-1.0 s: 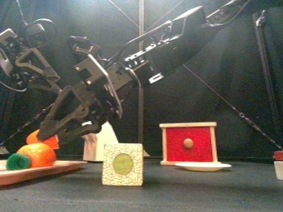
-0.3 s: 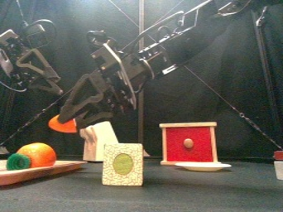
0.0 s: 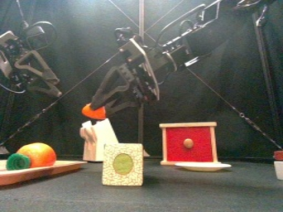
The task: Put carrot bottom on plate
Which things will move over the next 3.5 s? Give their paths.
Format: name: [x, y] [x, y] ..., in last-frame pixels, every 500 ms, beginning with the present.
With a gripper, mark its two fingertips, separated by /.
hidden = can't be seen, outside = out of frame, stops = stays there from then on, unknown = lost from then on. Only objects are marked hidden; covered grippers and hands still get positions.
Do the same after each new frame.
orange carrot bottom piece: [94, 112] [149, 109] [174, 125] [182, 139] [187, 147] [192, 156] [199, 158] [199, 158]
right gripper: [93, 108]/[100, 111] [148, 105]/[154, 108] [174, 122]/[180, 124] [182, 136]/[188, 138] [187, 145]/[194, 146] [186, 147]/[197, 149] stops

